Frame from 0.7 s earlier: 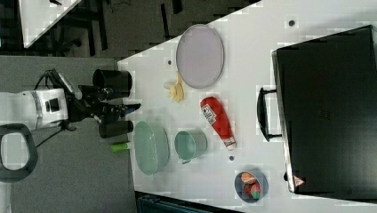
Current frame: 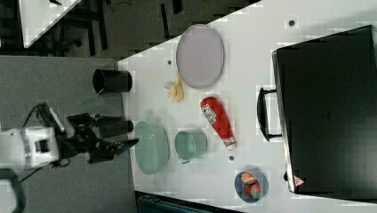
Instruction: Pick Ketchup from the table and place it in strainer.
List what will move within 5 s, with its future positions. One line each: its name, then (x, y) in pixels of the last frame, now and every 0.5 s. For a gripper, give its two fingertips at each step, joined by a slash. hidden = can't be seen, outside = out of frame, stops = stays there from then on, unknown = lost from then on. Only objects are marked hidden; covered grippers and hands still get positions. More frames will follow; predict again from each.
red ketchup bottle: (217, 122) (217, 122) (217, 122) (217, 122) (217, 122) (215, 120) (204, 120) (165, 124) (141, 131) (132, 141) (134, 146)
black robot gripper: (138, 141)/(124, 119) (177, 132)/(168, 125) (199, 127)/(192, 123) (214, 123)/(207, 120) (227, 120)/(219, 117) (226, 120)/(218, 117) (216, 121)/(207, 118) (177, 124)/(168, 122) (152, 131)/(143, 130) (142, 143)/(135, 142) (141, 148)/(135, 148)

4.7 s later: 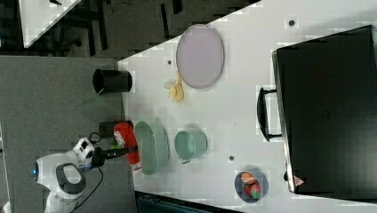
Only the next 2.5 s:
red ketchup bottle: (128, 145) (138, 146) (148, 147) stops
black robot gripper: (137, 148)/(131, 148) (144, 148)/(138, 147) (150, 148)/(145, 147) (142, 143)/(135, 137) (130, 136)/(119, 123) (122, 132)/(110, 114)

